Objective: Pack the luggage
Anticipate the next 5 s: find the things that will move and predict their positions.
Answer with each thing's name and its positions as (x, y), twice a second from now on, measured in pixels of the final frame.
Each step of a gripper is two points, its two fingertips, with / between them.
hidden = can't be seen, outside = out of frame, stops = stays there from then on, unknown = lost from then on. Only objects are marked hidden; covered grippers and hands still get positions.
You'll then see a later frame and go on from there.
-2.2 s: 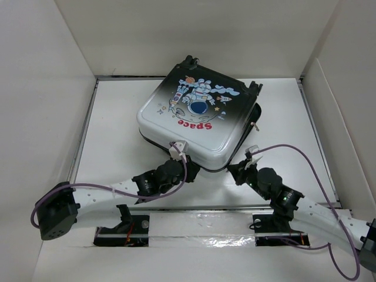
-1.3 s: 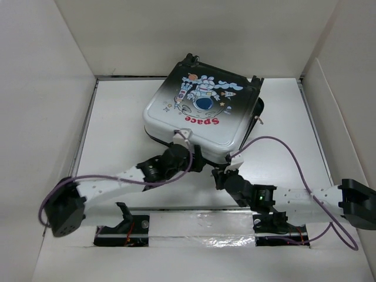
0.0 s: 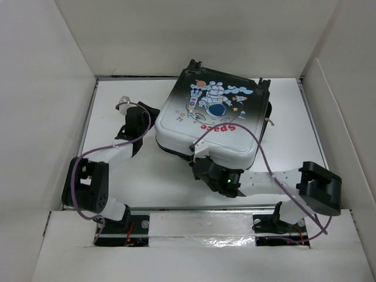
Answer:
space-themed suitcase: (214, 117) (219, 120) (234, 122) (248, 121) (247, 121) (247, 121) (248, 121) (224, 115) (200, 111) (197, 117) (199, 115)
robot's left gripper: (153, 117)/(159, 111) (147, 135)/(153, 130) (186, 156)/(193, 153) (164, 123)/(175, 114) (187, 75)/(201, 67) (193, 81)/(205, 73) (201, 72)/(206, 66) (172, 83)/(175, 77) (132, 112)/(135, 105) (129, 113)/(133, 105) (124, 106)/(126, 103)
robot's right gripper: (191, 163)/(191, 163) (165, 168)/(165, 168) (213, 178)/(213, 178) (224, 176)/(224, 176) (224, 177)/(224, 177) (223, 177)/(223, 177) (224, 177)/(224, 177) (225, 179)/(225, 179) (240, 145)/(240, 145) (229, 170)/(229, 170) (229, 164)/(229, 164)

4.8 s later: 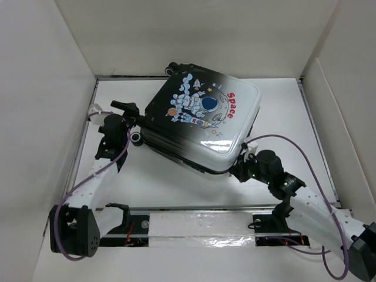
space-themed suitcase: (199, 118) (198, 112) (197, 110) (201, 107) (206, 106) (205, 106) (205, 106) (205, 106) (206, 107) (211, 107) (223, 106)
robot's left gripper: (124, 120)/(134, 103) (151, 144)/(152, 144) (201, 157)/(202, 157) (211, 152)/(212, 152) (192, 147)/(208, 147) (130, 120)/(141, 111) (137, 114)/(146, 103) (141, 108)/(147, 98) (145, 111)/(150, 104) (149, 135)/(155, 130) (186, 138)/(193, 135)
robot's right gripper: (228, 168)/(228, 168) (230, 159)/(230, 159) (232, 156)/(232, 156) (226, 166)/(226, 166) (212, 157)/(212, 157) (210, 157)/(210, 157) (210, 158)/(210, 158) (210, 158)/(210, 158) (210, 156)/(210, 156) (171, 161)/(171, 161) (203, 162)/(203, 162)

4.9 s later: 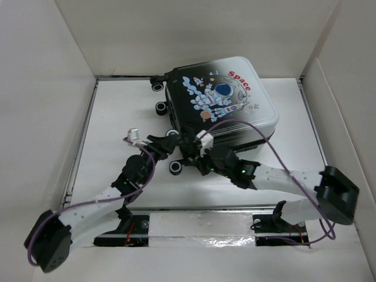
space-themed suitcase: (219, 106) (243, 106) (242, 107) (242, 107) (242, 107) (241, 107) (241, 107) (226, 102) stops
robot's left gripper: (171, 139)/(177, 135) (223, 135)/(231, 135) (156, 111)/(169, 105) (155, 95)/(172, 101) (161, 89)/(178, 100) (174, 84)/(186, 94) (175, 87)/(183, 93) (164, 108)/(174, 109) (179, 127)/(188, 127) (181, 129)/(190, 130) (181, 132)/(189, 132)
robot's right gripper: (189, 163)/(189, 163) (224, 161)/(224, 161) (221, 161)/(221, 161) (219, 162)/(219, 162) (219, 162)/(219, 162) (218, 163)/(218, 163) (220, 162)/(220, 162) (237, 151)/(237, 151) (224, 154)/(224, 154) (242, 146)/(245, 146) (253, 144)/(262, 146)

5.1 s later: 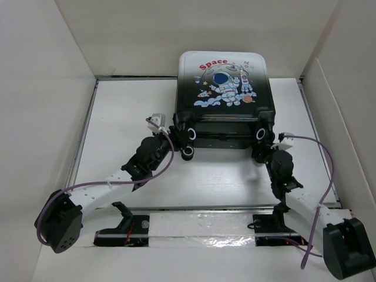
space-themed suitcase: (224, 100) (222, 99) (222, 99) (222, 100) (220, 100) (214, 98) (210, 98) (209, 98) (209, 99) (203, 98) (204, 100)
robot's left gripper: (181, 131)/(190, 132) (182, 131)/(191, 132) (180, 131)/(189, 131) (180, 131)/(189, 132) (179, 133)/(188, 133) (179, 134)/(188, 134) (179, 134)/(188, 134) (179, 135)/(187, 135) (181, 136)/(189, 136) (167, 133)/(175, 131) (175, 129)/(181, 126)
robot's right gripper: (254, 143)/(263, 145) (254, 137)/(254, 137) (247, 138)/(252, 139) (253, 137)/(259, 139) (252, 137)/(262, 139) (250, 133)/(256, 134) (247, 129)/(251, 129) (222, 138)/(222, 138) (181, 147)/(181, 147) (168, 143)/(168, 143) (168, 144)/(168, 144)

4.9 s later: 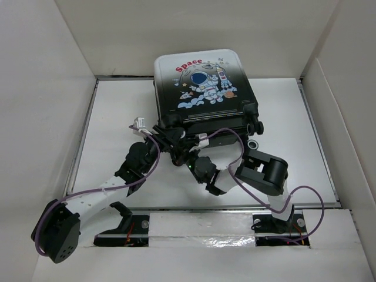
space-themed suitcase: (204, 99) (200, 106) (209, 109) (210, 108) stops
robot's left gripper: (177, 131)/(184, 128) (177, 138)/(183, 136) (191, 151)/(196, 151) (189, 148)/(195, 149) (190, 148)/(195, 149) (189, 148)/(194, 148) (188, 148)/(193, 148) (187, 148)/(193, 148) (185, 146)/(191, 146) stops
robot's right gripper: (170, 145)/(170, 145) (174, 157)/(174, 157) (199, 164)/(199, 164) (209, 166)/(212, 165) (183, 167)/(193, 160) (191, 157)/(191, 157) (191, 162)/(203, 156) (183, 164)/(193, 157) (182, 158)/(183, 157) (184, 157)/(192, 155) (185, 157)/(192, 155)

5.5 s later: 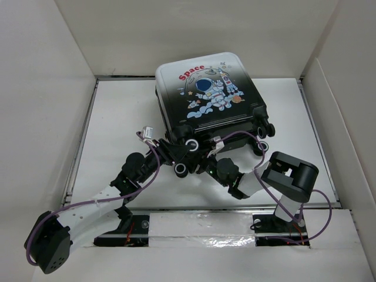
robot's left gripper: (184, 145)/(190, 145) (183, 145)/(188, 145) (182, 140)/(183, 140) (185, 142)/(185, 142) (182, 139)/(188, 141) (176, 144)/(188, 144) (178, 142)/(192, 142) (185, 142)/(198, 141) (188, 142)/(198, 140) (186, 143)/(194, 141) (188, 146)/(195, 143)
robot's right gripper: (183, 156)/(190, 154) (186, 151)/(187, 151) (213, 143)/(213, 143) (193, 156)/(204, 152) (185, 154)/(194, 151) (190, 147)/(190, 147) (186, 150)/(193, 149) (188, 156)/(199, 154) (189, 156)/(204, 153) (183, 150)/(192, 149) (186, 149)/(186, 149)

